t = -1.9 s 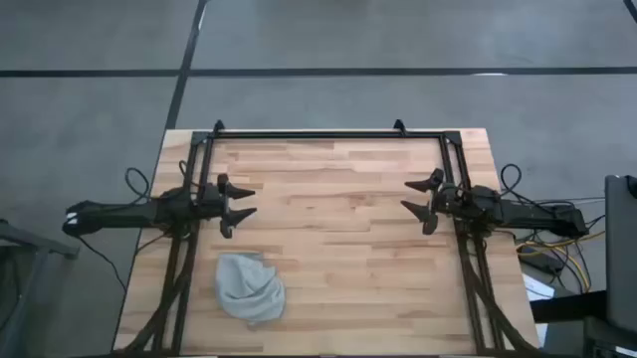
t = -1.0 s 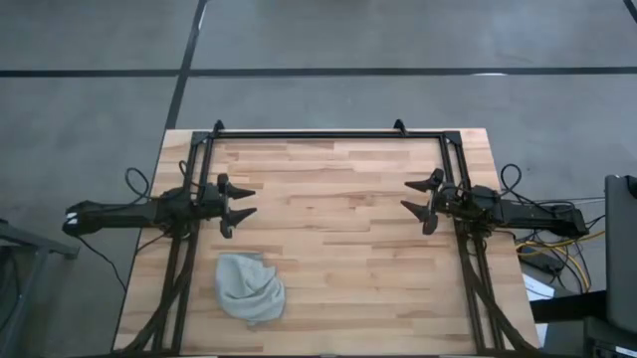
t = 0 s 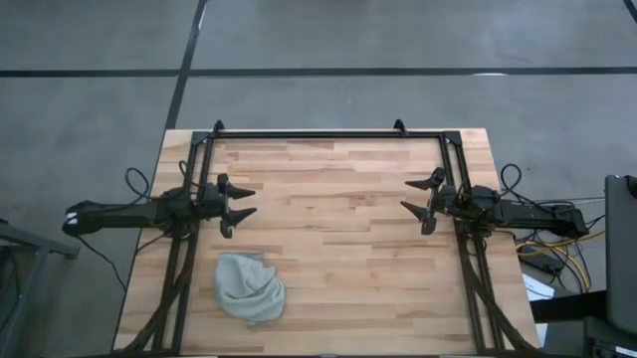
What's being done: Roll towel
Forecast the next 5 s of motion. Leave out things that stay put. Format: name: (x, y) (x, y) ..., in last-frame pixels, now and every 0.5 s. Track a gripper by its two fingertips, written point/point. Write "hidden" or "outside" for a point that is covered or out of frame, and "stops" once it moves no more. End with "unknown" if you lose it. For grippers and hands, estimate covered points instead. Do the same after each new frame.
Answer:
robot's left gripper: (258, 196)/(259, 212) (258, 196)/(259, 212) (258, 196)/(259, 212) (258, 197)/(259, 211) (258, 196)/(259, 211) (252, 200)/(252, 218) (250, 199)/(248, 217) (252, 229)/(243, 245) (258, 238)/(249, 253) (258, 251)/(247, 265) (263, 257)/(252, 270)

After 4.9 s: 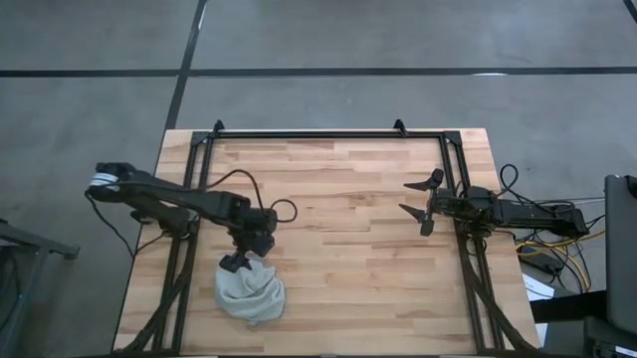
robot's left gripper: (262, 256)/(251, 270) (269, 258)/(261, 272) (270, 259)/(262, 273) (272, 259)/(268, 273) (267, 265)/(263, 278) (268, 267)/(260, 280) (279, 260)/(273, 274) (271, 261)/(267, 275) stops

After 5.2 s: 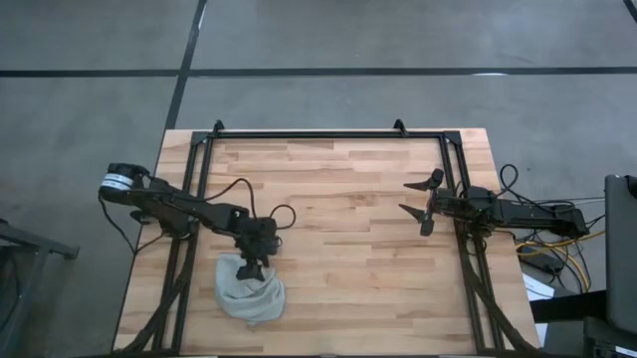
light grey towel: (249, 288) (249, 288) (251, 288) (254, 287) (256, 283) (264, 276) (277, 266) (281, 260) stops
robot's left gripper: (268, 268)/(264, 281) (268, 272)/(266, 276) (270, 274)/(270, 274) (271, 266)/(271, 267) (268, 263)/(268, 264) (273, 259)/(273, 260) (284, 247)/(284, 247) (286, 237)/(285, 238) (286, 232)/(286, 233) (289, 224)/(289, 225) (289, 221)/(288, 222)

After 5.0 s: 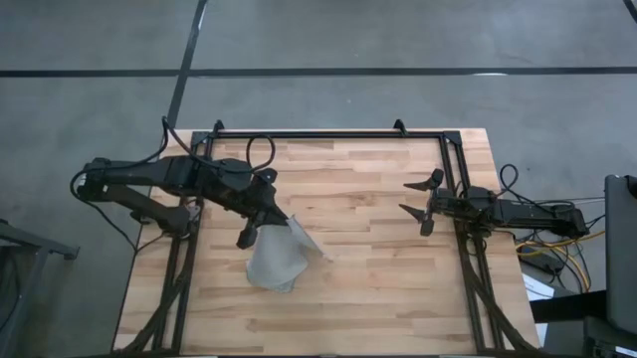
robot's right gripper: (399, 205)/(403, 187) (399, 205)/(403, 187) (399, 205)/(403, 186) (400, 202)/(402, 189) (401, 195)/(403, 187) (402, 195)/(403, 187) (401, 196)/(402, 189) (395, 205)/(396, 192) (387, 205)/(388, 190) (359, 210)/(360, 193) (336, 227)/(336, 211)

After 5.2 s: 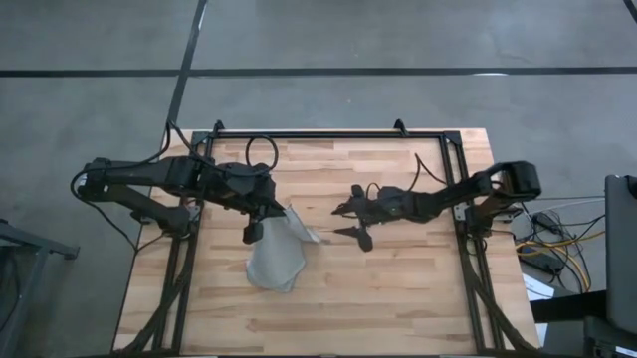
robot's left gripper: (285, 211)/(285, 212) (287, 205)/(287, 206) (290, 201)/(290, 201) stops
robot's right gripper: (333, 231)/(332, 215) (331, 236)/(330, 220) (328, 238)/(326, 223) (326, 237)/(325, 222) (321, 235)/(321, 221) (325, 238)/(325, 224) (324, 238)/(324, 223) (327, 239)/(327, 225) (331, 241)/(332, 228) (332, 238)/(332, 231) (332, 234)/(332, 234)

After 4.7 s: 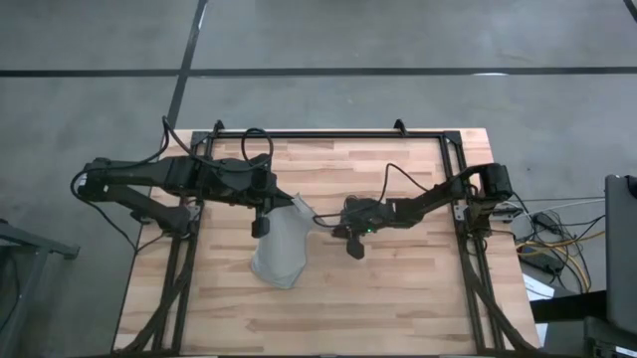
light grey towel: (284, 243) (284, 243) (285, 242) (295, 231) (316, 207) (320, 198) (324, 186) (321, 190) (317, 193) (316, 193) (321, 195)
robot's left gripper: (294, 200)/(294, 200) (294, 200)/(294, 200) (291, 201)/(291, 201) (293, 191)/(293, 191) (299, 175)/(300, 175) (296, 161)/(297, 162) (296, 151)/(296, 151) (289, 155)/(289, 156) (279, 166)/(279, 166) (270, 167)/(270, 168) (284, 173)/(284, 173)
robot's right gripper: (332, 235)/(332, 233) (331, 234)/(331, 234) (328, 226)/(328, 226) (340, 203)/(340, 203) (357, 184)/(357, 184) (369, 167)/(369, 167) (379, 159)/(379, 159) (383, 164)/(383, 164) (382, 167)/(382, 167) stops

